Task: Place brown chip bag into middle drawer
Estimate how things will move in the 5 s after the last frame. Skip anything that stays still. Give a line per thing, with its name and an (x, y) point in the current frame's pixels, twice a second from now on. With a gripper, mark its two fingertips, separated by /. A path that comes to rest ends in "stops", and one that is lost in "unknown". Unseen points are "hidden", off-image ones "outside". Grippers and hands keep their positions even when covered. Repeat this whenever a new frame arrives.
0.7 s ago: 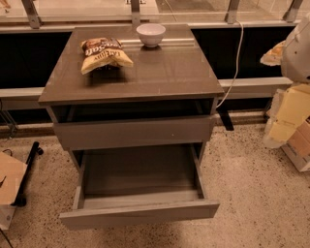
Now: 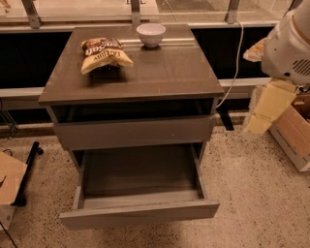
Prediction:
robot gripper: (249, 136)/(245, 56) (248, 136)/(246, 58) (215, 132)/(222, 62) (169, 121)/(186, 62) (156, 114)/(176, 60) (151, 113)/(174, 60) (129, 101)/(156, 57) (114, 89)/(142, 52) (105, 81)/(129, 48) (102, 75)/(120, 46) (105, 68)/(115, 50)

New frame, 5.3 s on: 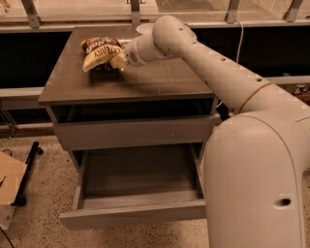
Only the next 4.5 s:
brown chip bag: (103, 54) (106, 55) (113, 63) (127, 80) (150, 116) (161, 145) (146, 152) (131, 159) (121, 167) (120, 168)
robot gripper: (108, 63)/(111, 55) (113, 60)/(115, 54) (120, 67)/(123, 61) (134, 84)/(137, 78) (157, 118)/(160, 111) (167, 145)/(169, 137) (150, 152)/(153, 145) (134, 159)/(137, 153) (123, 167)/(125, 161) (123, 167)/(125, 162)

